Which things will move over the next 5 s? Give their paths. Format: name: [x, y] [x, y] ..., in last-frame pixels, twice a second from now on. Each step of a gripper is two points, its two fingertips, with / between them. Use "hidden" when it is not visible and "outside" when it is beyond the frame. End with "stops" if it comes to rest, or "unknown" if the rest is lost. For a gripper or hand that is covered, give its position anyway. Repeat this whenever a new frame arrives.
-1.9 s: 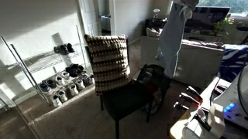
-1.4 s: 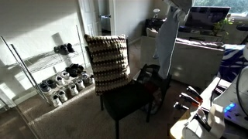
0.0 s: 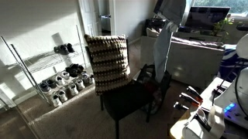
light blue jeans: [166, 29] [163, 34] [164, 40] [165, 45] [166, 48] [164, 50] [162, 53] [160, 55] [160, 59] [160, 60] [159, 64]
black robot gripper: outside outside outside outside outside [176, 1]/[178, 2] [173, 4]/[175, 5] [170, 7]/[172, 9] [171, 16]/[173, 18] [171, 18]/[172, 19] [170, 26]/[172, 28]

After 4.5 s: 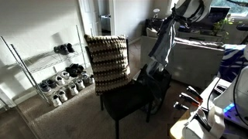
light blue jeans: [160, 60] [159, 64] [159, 69] [159, 72] [158, 70] [156, 70] [157, 73] [158, 74] stops
black robot gripper: [171, 17]/[172, 19] [170, 26]/[172, 27] [170, 34]/[172, 35] [170, 42]/[172, 43] [167, 38]/[169, 39] [164, 38]/[166, 39] [163, 45]/[165, 46] [163, 47]/[165, 48] [162, 49]/[164, 50] stops

